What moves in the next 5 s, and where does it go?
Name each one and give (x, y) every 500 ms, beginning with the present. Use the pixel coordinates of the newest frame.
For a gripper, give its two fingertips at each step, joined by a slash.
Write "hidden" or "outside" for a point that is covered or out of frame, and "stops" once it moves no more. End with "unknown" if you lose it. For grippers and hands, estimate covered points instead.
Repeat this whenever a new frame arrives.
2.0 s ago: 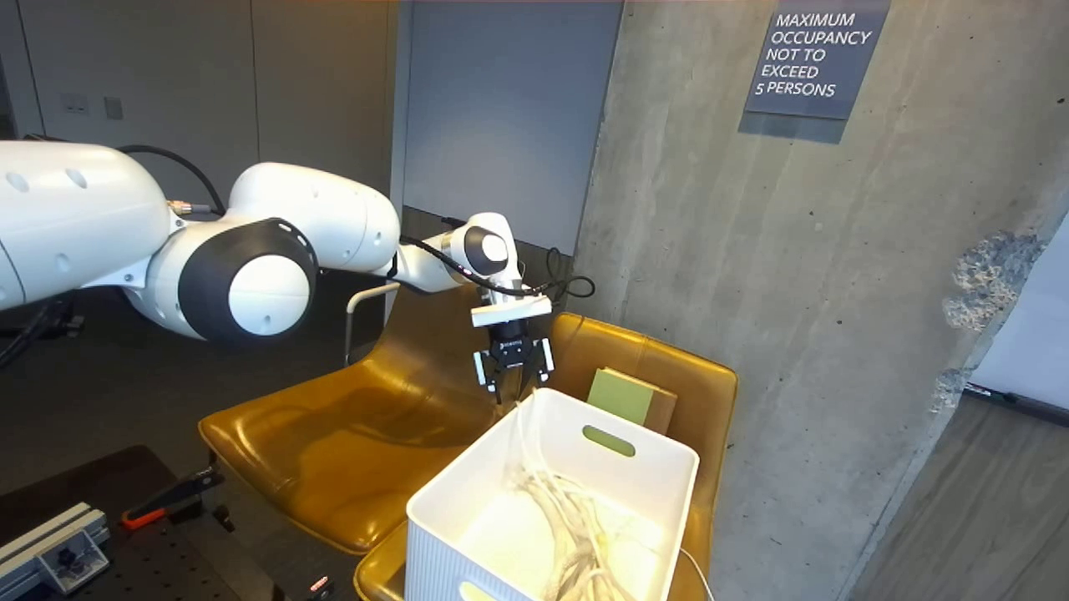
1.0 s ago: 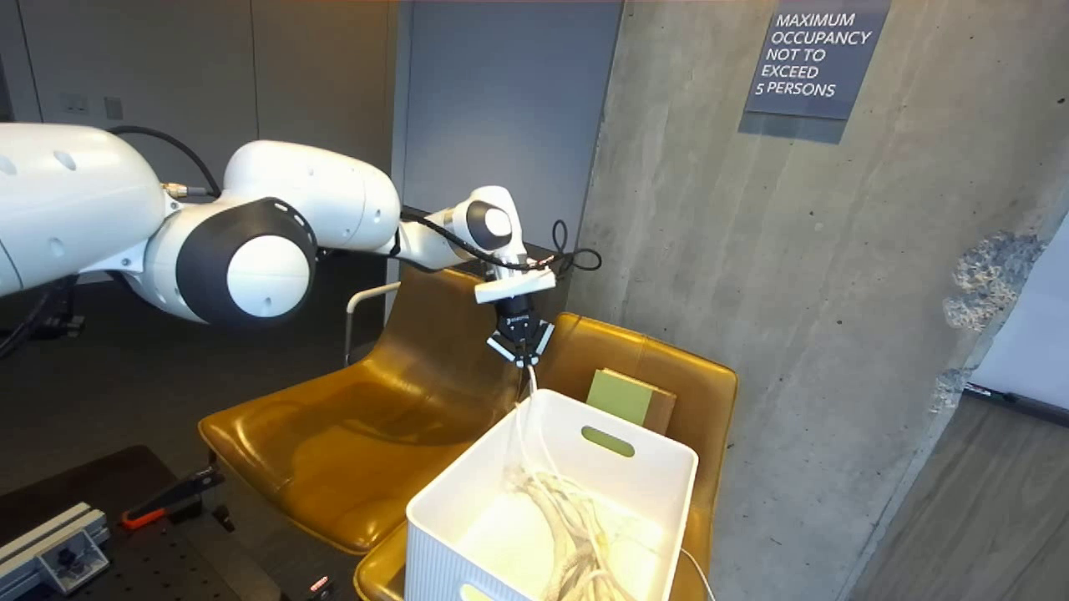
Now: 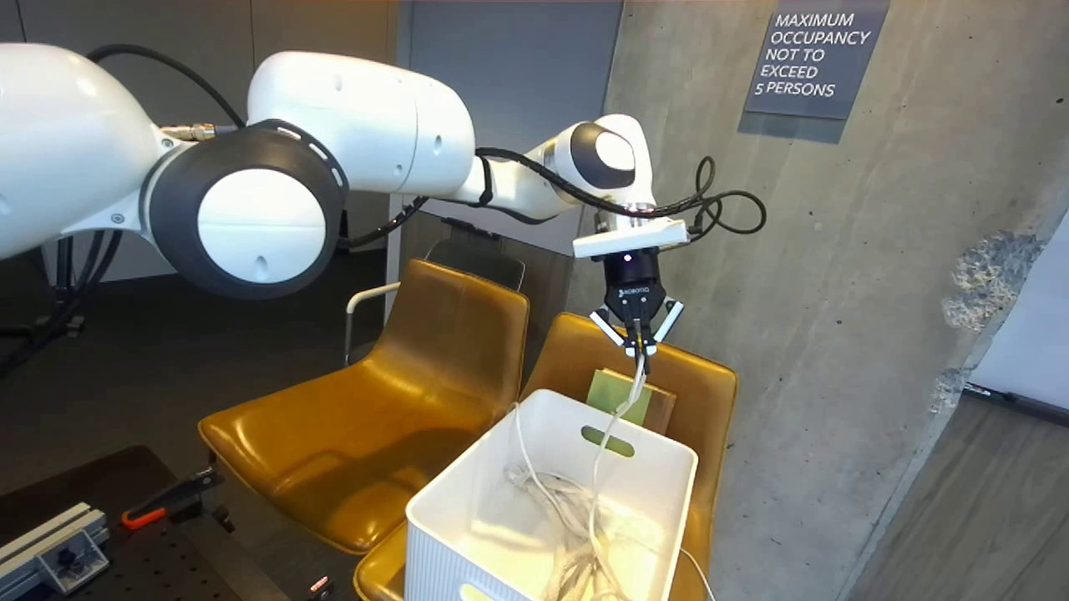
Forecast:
white cable: (586, 504) (600, 517) (596, 525) (591, 532) stops
gripper: (646, 372)/(643, 372) (675, 427)/(672, 427) (675, 468)/(671, 468) (671, 461)/(629, 455) (632, 370)/(578, 370) (567, 316)/(523, 324) (535, 309)/(492, 315) (534, 328)/(489, 331) (534, 346)/(489, 349) (536, 357)/(492, 361) (546, 379)/(505, 384)

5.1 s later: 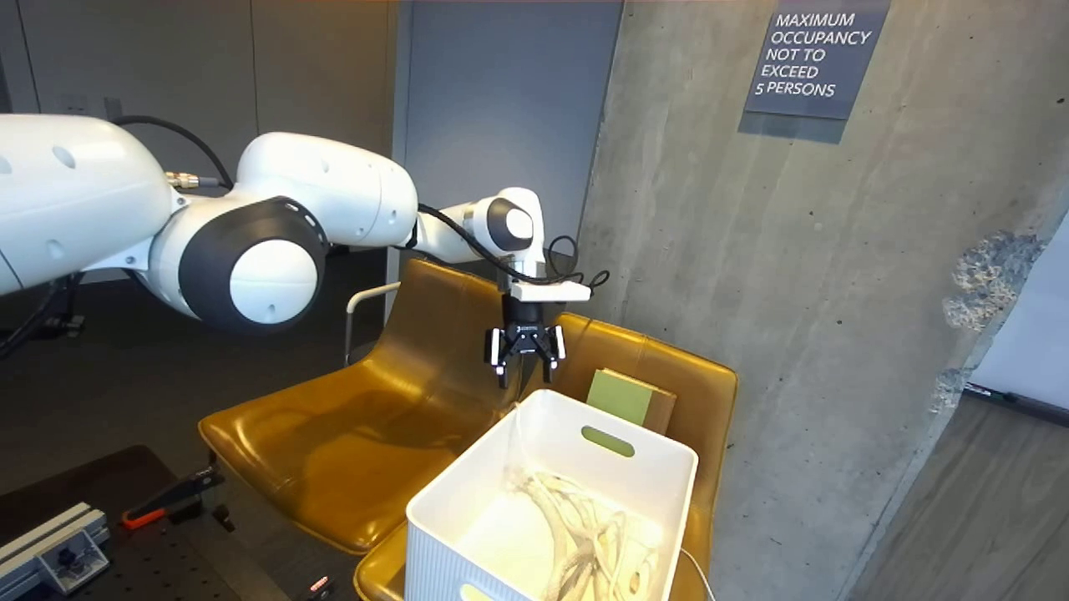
white cable: (588, 536) (592, 536) (600, 541) (603, 541) (604, 542) stops
gripper: (548, 382)/(507, 388) (560, 402)/(521, 409) (560, 410)/(529, 416) (552, 418)/(543, 420) (562, 433)/(560, 434) (582, 468)/(580, 468) (616, 534)/(610, 536) (630, 543)/(594, 546) (645, 468)/(591, 464) (654, 402)/(598, 390) (647, 332)/(588, 315)

